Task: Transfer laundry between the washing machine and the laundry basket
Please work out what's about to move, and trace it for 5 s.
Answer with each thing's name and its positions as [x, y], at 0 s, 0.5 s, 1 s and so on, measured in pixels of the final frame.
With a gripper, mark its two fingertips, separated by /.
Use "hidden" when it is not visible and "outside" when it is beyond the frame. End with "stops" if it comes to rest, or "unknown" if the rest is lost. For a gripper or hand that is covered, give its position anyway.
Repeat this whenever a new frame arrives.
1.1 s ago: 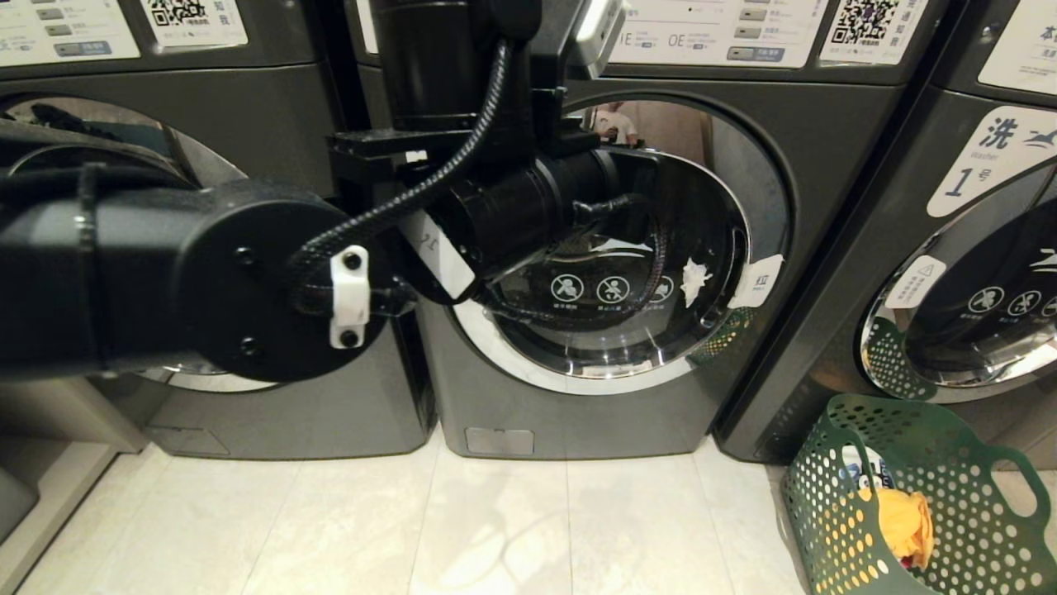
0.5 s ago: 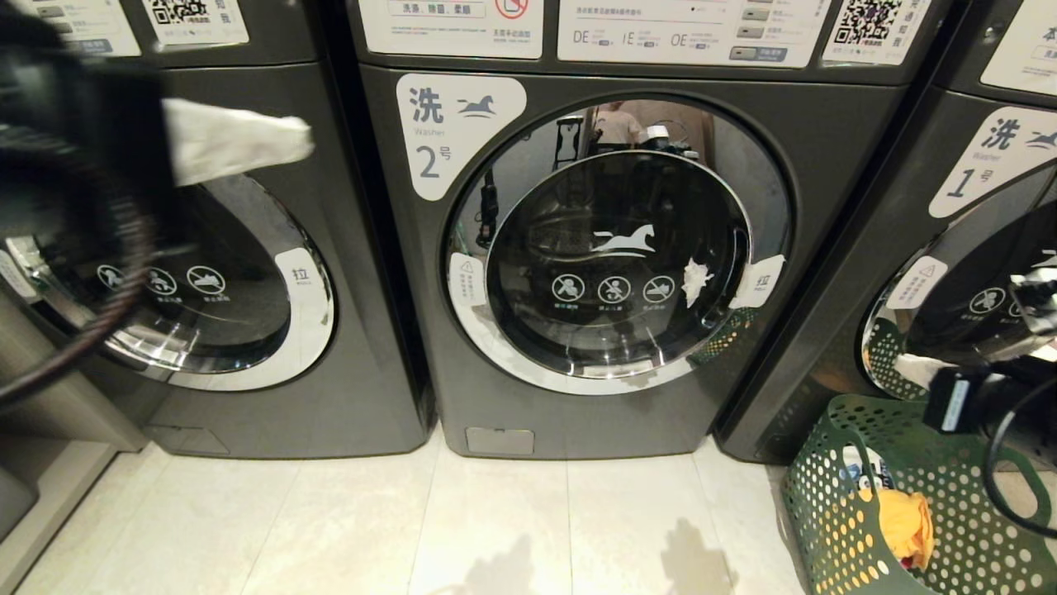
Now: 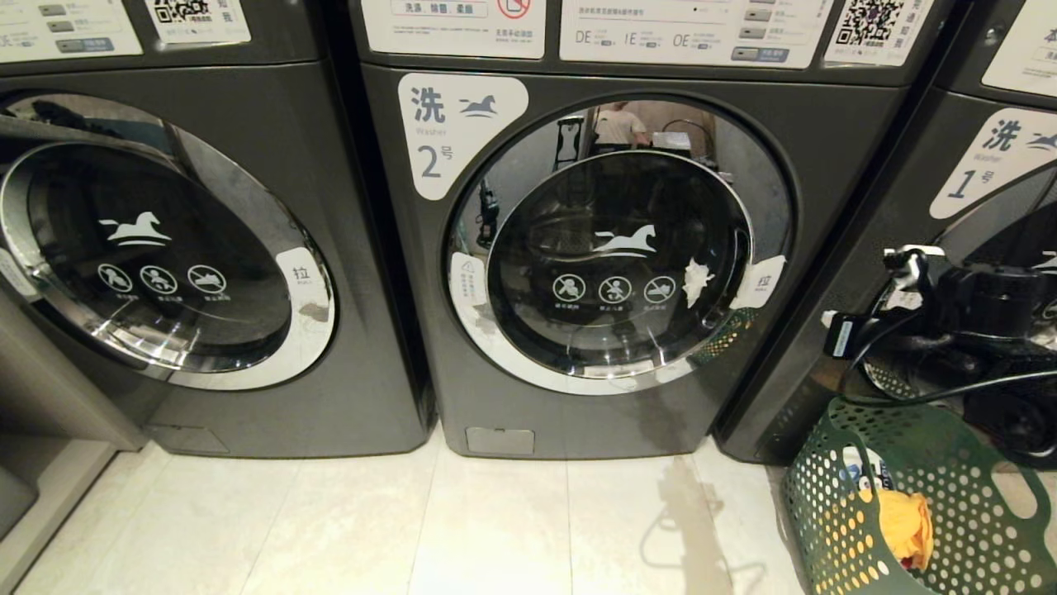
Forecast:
round washer door with chrome rim: [618, 246] [618, 246] [618, 246] [616, 245] [616, 245] [616, 245] [616, 245] [616, 245] [614, 254] [612, 268] [609, 283]
robot's right gripper: [833, 314]/[836, 315] [793, 303]/[795, 303] [773, 281]/[775, 281] [767, 276]/[769, 276] [795, 300]/[798, 300] [877, 506]/[880, 505] outside outside outside stops

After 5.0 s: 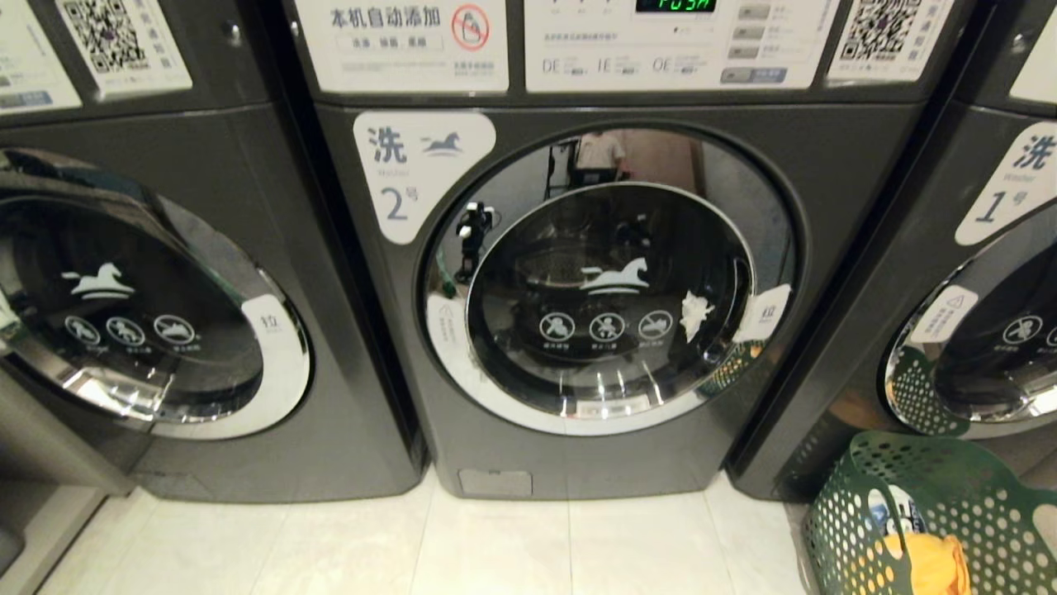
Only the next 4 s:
round washer door with chrome rim: [609, 283] [607, 284] [604, 286] [602, 300] [598, 338] [595, 373] [593, 390] stops

